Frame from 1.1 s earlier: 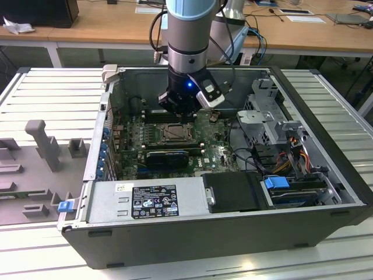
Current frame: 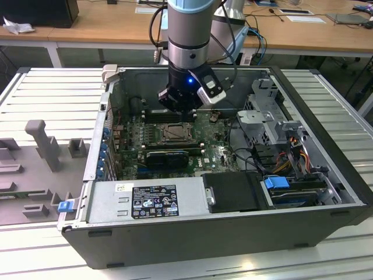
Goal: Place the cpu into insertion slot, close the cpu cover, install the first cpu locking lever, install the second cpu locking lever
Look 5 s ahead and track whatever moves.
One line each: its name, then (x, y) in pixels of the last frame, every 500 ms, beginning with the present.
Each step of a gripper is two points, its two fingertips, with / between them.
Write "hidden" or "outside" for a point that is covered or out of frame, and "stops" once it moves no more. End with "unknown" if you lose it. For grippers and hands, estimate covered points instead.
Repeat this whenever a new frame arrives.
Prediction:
gripper: (184, 126)/(184, 126) (185, 129)/(184, 129) (185, 132)/(185, 132) (185, 136)/(184, 136) (184, 137)/(184, 137) (178, 139)/(178, 139) (177, 145)/(177, 145) (170, 146)/(170, 146) (168, 149)/(168, 149) (166, 151)/(165, 151) (162, 150)/(162, 150)

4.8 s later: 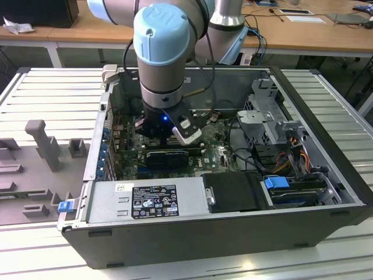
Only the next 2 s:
gripper: (164, 150)/(163, 150) (161, 149)/(161, 149) (161, 149)/(161, 149) (161, 146)/(160, 146) (161, 142)/(160, 142)

